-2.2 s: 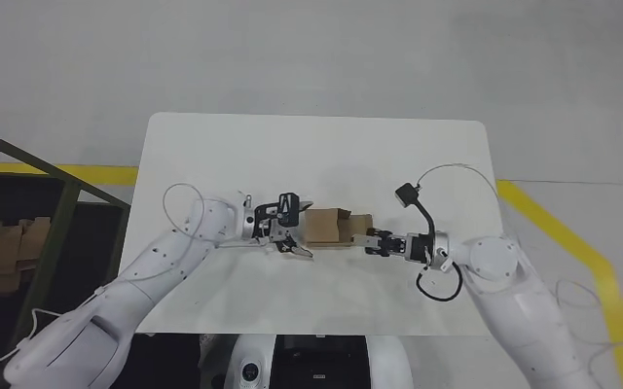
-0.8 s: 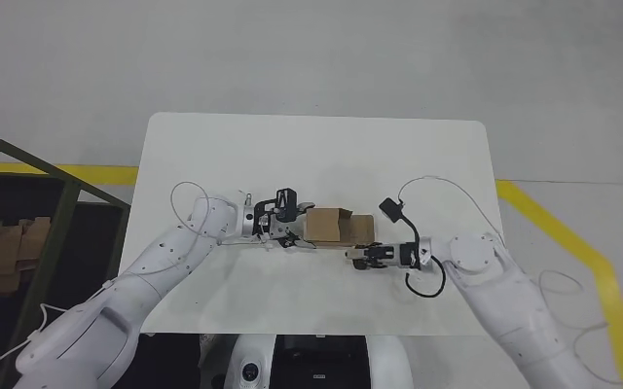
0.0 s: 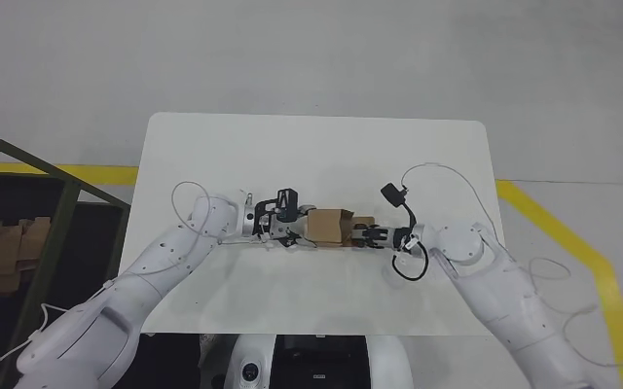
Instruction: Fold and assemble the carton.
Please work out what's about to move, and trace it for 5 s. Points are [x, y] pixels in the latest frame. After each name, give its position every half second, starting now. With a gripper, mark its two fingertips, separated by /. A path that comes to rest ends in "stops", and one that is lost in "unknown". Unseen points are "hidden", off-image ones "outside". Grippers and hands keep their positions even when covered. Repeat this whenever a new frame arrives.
robot's right gripper: [349, 233]/[349, 233] [337, 228]/[337, 229] [344, 226]/[344, 226] [364, 205]/[364, 205] [344, 221]/[344, 221] [336, 224]/[336, 224] [335, 223]/[336, 223] [348, 223]/[348, 223] [357, 237]/[357, 237] [336, 227]/[336, 228] [331, 221]/[331, 221]

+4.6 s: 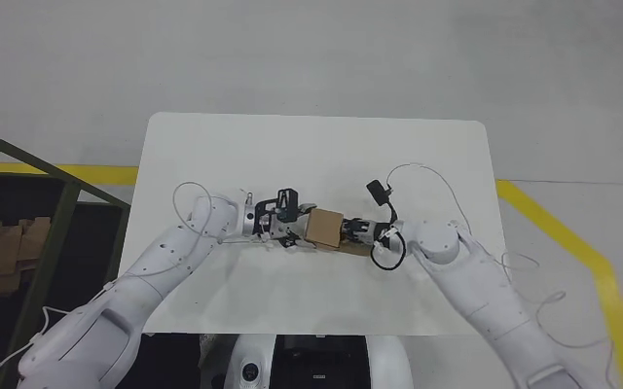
robot's right gripper: [331, 227]/[332, 227] [335, 221]/[336, 221] [370, 214]/[370, 215] [370, 223]/[382, 227] [360, 227]/[370, 230] [353, 229]/[359, 231] [344, 230]/[349, 232] [340, 226]/[356, 234] [345, 228]/[352, 238] [340, 228]/[341, 232] [341, 224]/[343, 228]

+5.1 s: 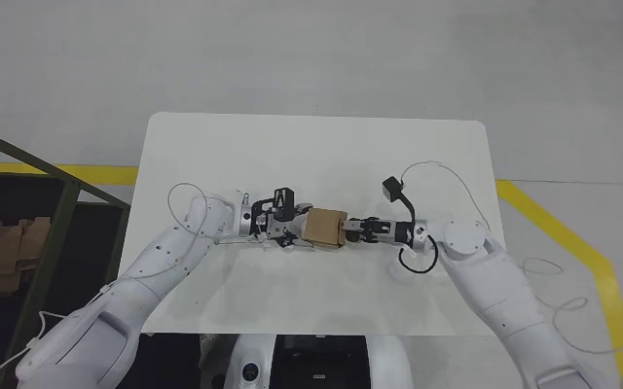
robot's left gripper: [312, 206]/[312, 248] [312, 206]/[313, 248] [312, 206]/[312, 248] [312, 206]/[312, 248] [311, 206]/[312, 247] [311, 206]/[312, 247] [311, 206]/[311, 247] [311, 205]/[311, 246] [311, 204]/[311, 246] [311, 200]/[311, 249] [298, 192]/[299, 249]
robot's right gripper: [342, 224]/[344, 228] [343, 224]/[347, 228] [341, 225]/[345, 228] [336, 224]/[340, 227] [338, 223]/[342, 227] [341, 225]/[344, 227] [336, 224]/[339, 227] [341, 225]/[341, 225] [337, 222]/[338, 223] [344, 222]/[345, 223] [350, 204]/[363, 211]

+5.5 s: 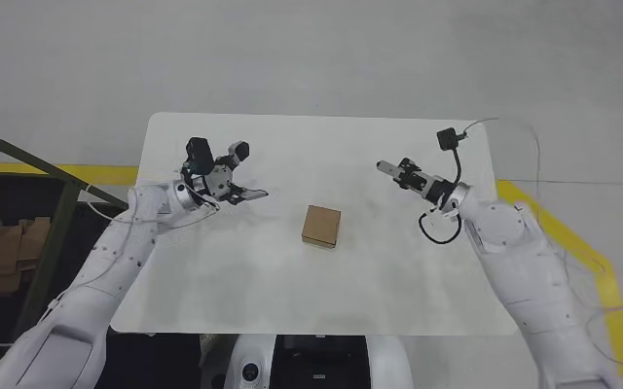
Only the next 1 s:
robot's left gripper: [248, 144]/[267, 196] [210, 120]/[241, 171] [204, 121]/[235, 172]
robot's right gripper: [378, 165]/[393, 165] [421, 131]/[440, 132] [425, 130]/[445, 130]

